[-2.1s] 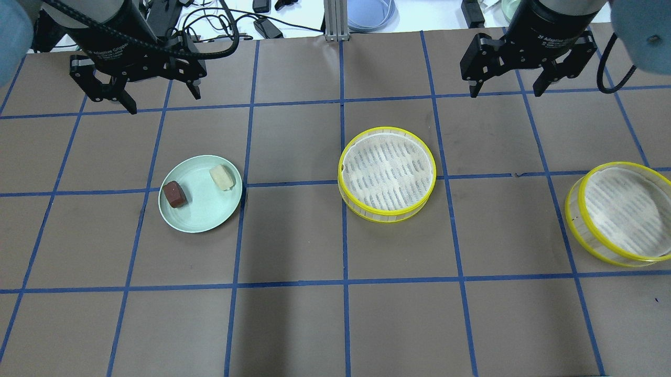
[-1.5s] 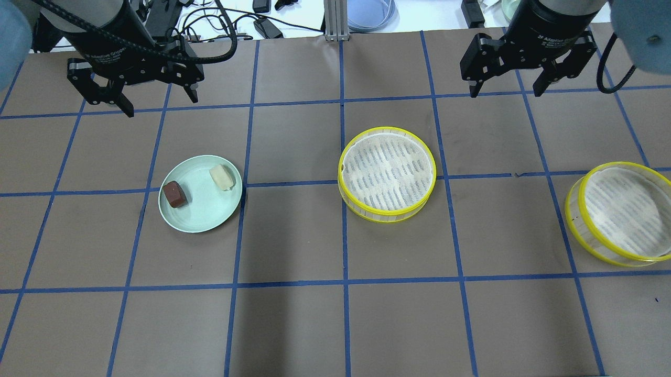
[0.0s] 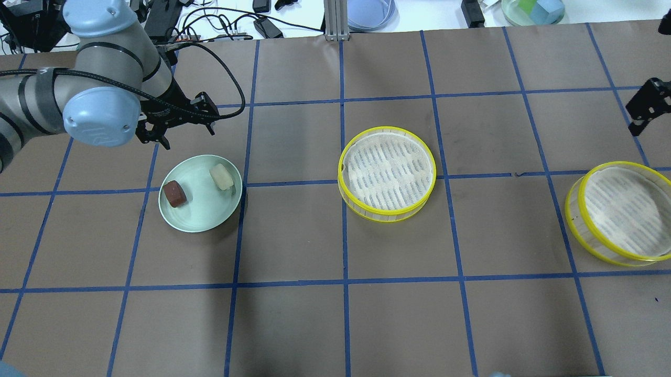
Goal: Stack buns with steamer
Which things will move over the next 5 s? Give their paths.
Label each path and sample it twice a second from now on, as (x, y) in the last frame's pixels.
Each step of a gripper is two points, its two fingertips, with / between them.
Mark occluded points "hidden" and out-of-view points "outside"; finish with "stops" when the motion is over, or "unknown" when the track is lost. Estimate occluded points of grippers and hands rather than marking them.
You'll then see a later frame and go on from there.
white bun: (222, 178) (222, 178) (222, 178) (222, 178) (221, 175) (221, 160) (240, 130) (292, 138) (343, 146) (367, 158) (365, 165)
yellow-rimmed steamer tray: (623, 214) (623, 214) (623, 214) (623, 214) (621, 209) (618, 193) (623, 177) (612, 163) (601, 149) (575, 139) (533, 137)
robot's left gripper: (171, 146)/(211, 133) (186, 154)/(223, 141) (199, 166)/(233, 151) (205, 178)/(234, 165) (217, 174)/(225, 171) (209, 155)/(213, 153) (238, 121)/(240, 120) (310, 120)/(312, 118) (351, 135)/(353, 133) (364, 152)/(369, 149) (352, 166)/(380, 152)
robot's right gripper: (634, 132)/outside (669, 168)/outside (666, 198)/outside (661, 200)/outside (661, 195)/outside (670, 185)/outside outside outside (662, 135)/(668, 135) (630, 129)/(635, 129) (588, 129)/(593, 128)

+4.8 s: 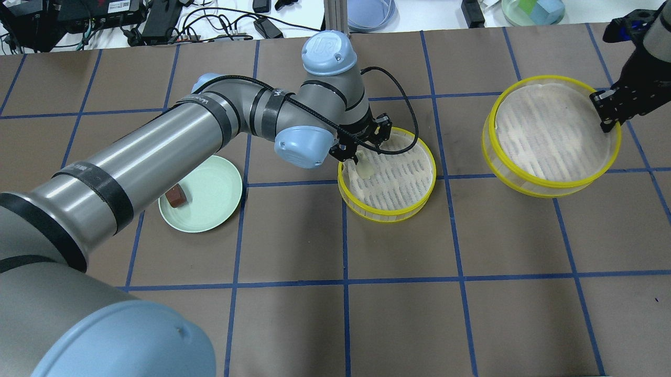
brown bun: (175, 194) (175, 194) (175, 194) (175, 194) (175, 194) (175, 194) (175, 194) (175, 194) (175, 194) (181, 184) (193, 167)
yellow-rimmed steamer tray: (551, 136) (510, 139) (468, 145) (428, 150) (400, 154) (395, 157) (390, 159) stops
robot's left gripper: (358, 161)/(376, 152) (349, 166)/(384, 148) (318, 140)/(355, 123) (218, 120)/(257, 105) (162, 123)/(204, 111) (146, 133)/(189, 121) (136, 165)/(176, 152) (150, 179)/(187, 167) (161, 199)/(196, 185) (173, 198)/(190, 192) (176, 187)/(182, 185)
robot's right gripper: (605, 129)/(610, 128) (561, 132)/(566, 132) (518, 141)/(523, 141) (472, 150)/(476, 149) (443, 152)/(447, 152) (434, 154)/(438, 154) (437, 158)/(441, 158) (435, 163)/(439, 162) (435, 151)/(439, 151) (432, 154)/(437, 153) (433, 158)/(437, 158)

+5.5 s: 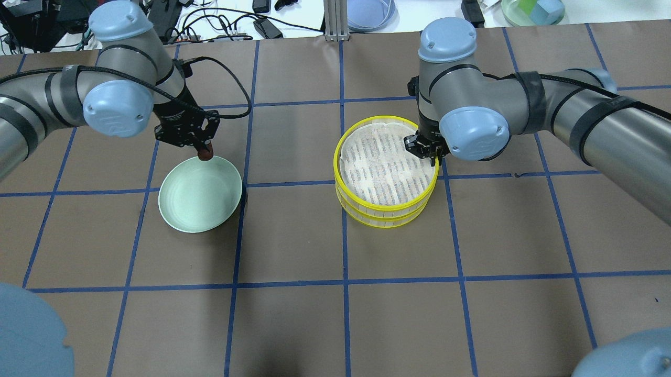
brown bun: (204, 150) (245, 139) (276, 138) (310, 147) (337, 159) (357, 172) (369, 180) (364, 181) stops
robot's left gripper: (203, 152)/(208, 151) (253, 136)/(257, 134) (273, 138)/(276, 136) (309, 147)/(313, 145) (343, 156)/(346, 154) (359, 165)/(373, 159) (350, 170)/(387, 154) (349, 170)/(388, 152) (347, 169)/(387, 151) (347, 169)/(386, 151) (333, 158)/(373, 140)
robot's right gripper: (433, 163)/(437, 162) (432, 164)/(442, 162) (430, 127)/(472, 122) (445, 89)/(504, 84) (468, 84)/(529, 81) (480, 82)/(543, 81) (476, 81)/(539, 83) (476, 86)/(538, 89) stops

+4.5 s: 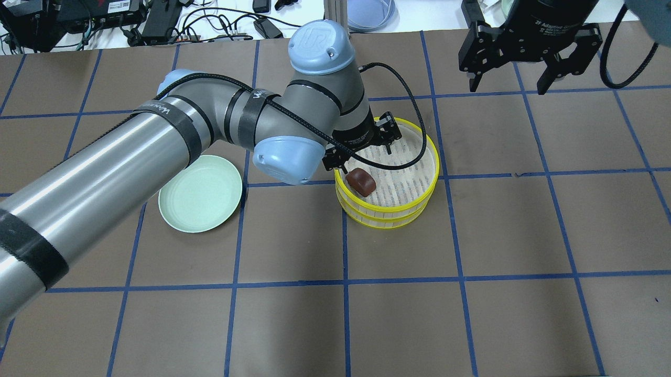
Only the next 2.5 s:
robot's left gripper: (347, 169)/(386, 151) (333, 158)/(372, 139) (265, 133)/(309, 120) (191, 122)/(240, 113) (171, 129)/(223, 122) (171, 132)/(224, 124)

